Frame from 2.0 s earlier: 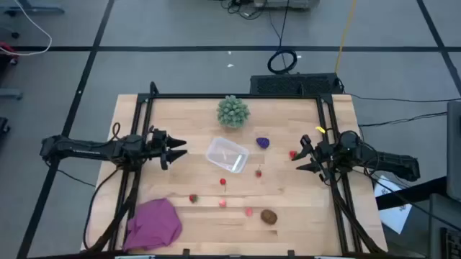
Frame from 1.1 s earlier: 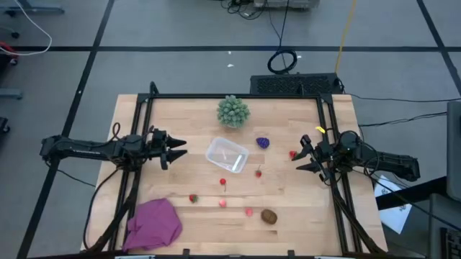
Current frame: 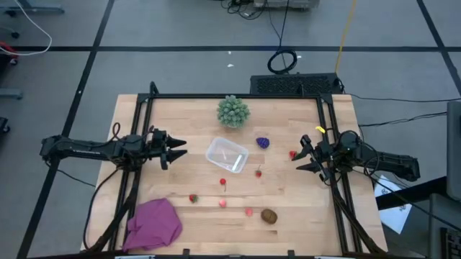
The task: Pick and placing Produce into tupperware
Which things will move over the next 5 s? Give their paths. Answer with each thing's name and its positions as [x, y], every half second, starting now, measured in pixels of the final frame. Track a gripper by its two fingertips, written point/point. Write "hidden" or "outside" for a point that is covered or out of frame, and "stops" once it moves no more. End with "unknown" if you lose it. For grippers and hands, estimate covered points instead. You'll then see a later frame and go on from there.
robot's left gripper: [187, 144]/[188, 152] [187, 140]/[188, 149] [186, 140]/[188, 147] [186, 139]/[184, 147] [157, 105]/[161, 114] [155, 107]/[163, 117] [148, 116]/[159, 125] [152, 111]/[163, 119] stops
robot's right gripper: [294, 169]/[290, 162] [295, 165]/[292, 158] [296, 157]/[293, 149] [338, 151]/[333, 142] [313, 133]/[312, 122] [276, 133]/[276, 125] [274, 140]/[275, 133] [278, 135]/[280, 129] [266, 134]/[270, 125] [262, 143]/[267, 130] [261, 143]/[266, 131]

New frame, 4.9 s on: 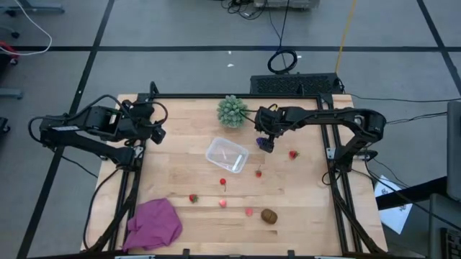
purple toy grapes: [263, 142] [263, 142] [263, 142] [263, 142] [263, 142] [263, 142] [263, 142] [260, 139] [245, 148] [233, 157] [230, 157]
robot's right gripper: [262, 143]/[267, 131] [259, 145]/[264, 133] [259, 145]/[264, 134] [261, 150]/[265, 139] [258, 149]/[262, 137] [259, 149]/[263, 138] [259, 147]/[262, 140] [260, 145]/[263, 137] [239, 153]/[240, 144] [230, 164]/[230, 155] [231, 161]/[230, 152]

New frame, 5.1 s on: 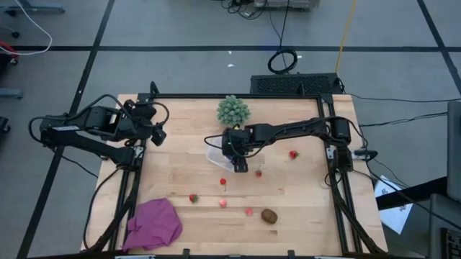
robot's left gripper: [156, 112]/[166, 122] [156, 112]/[166, 122] [156, 112]/[166, 122] [156, 112]/[166, 122] [156, 112]/[166, 122] [158, 118]/[167, 127] [182, 150]/[188, 161] [179, 186]/[183, 198] [183, 196]/[189, 207] [188, 190]/[191, 202] [189, 192]/[189, 204]
robot's right gripper: [231, 161]/[231, 151] [232, 162]/[231, 153] [231, 165]/[231, 156] [231, 165]/[230, 155] [230, 164]/[229, 152] [233, 159]/[231, 145] [255, 168]/[256, 153] [260, 167]/[260, 153] [240, 154]/[244, 140] [243, 141]/[247, 128] [239, 138]/[244, 125]

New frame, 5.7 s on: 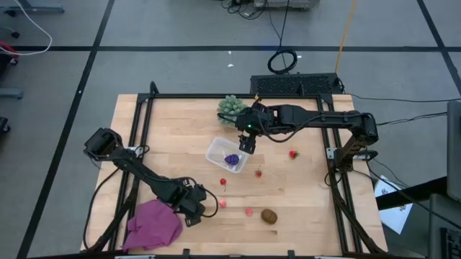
robot's left gripper: [193, 198]/[197, 210] [188, 194]/[193, 205] [189, 196]/[194, 207] [188, 196]/[192, 208] [189, 196]/[193, 207] [190, 195]/[193, 205] [192, 196]/[194, 203] [190, 184]/[193, 192] [191, 166]/[193, 173] [206, 148]/[208, 155] [216, 144]/[218, 151]
robot's right gripper: [239, 135]/[244, 122] [239, 135]/[244, 122] [239, 136]/[244, 122] [239, 136]/[244, 122] [238, 135]/[243, 122] [236, 134]/[241, 121] [236, 135]/[241, 121] [237, 134]/[241, 121] [253, 120]/[257, 106] [263, 106]/[270, 93] [265, 106]/[271, 93]

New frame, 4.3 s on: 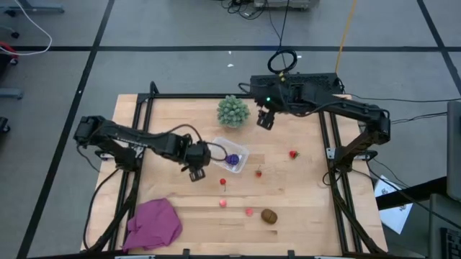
robot's left gripper: [199, 155]/[201, 162] [215, 142]/[217, 149] [218, 148]/[220, 155] [220, 148]/[222, 154] [221, 148]/[223, 155] [221, 148]/[223, 157] [213, 147]/[215, 157] [215, 176]/[216, 188] [221, 177]/[222, 188] [221, 173]/[223, 184] [222, 174]/[224, 184]
robot's right gripper: [260, 110]/[266, 97] [265, 106]/[271, 93] [265, 106]/[272, 93] [265, 106]/[272, 93] [265, 106]/[272, 93] [265, 106]/[272, 93] [267, 108]/[274, 95] [273, 105]/[280, 93] stops

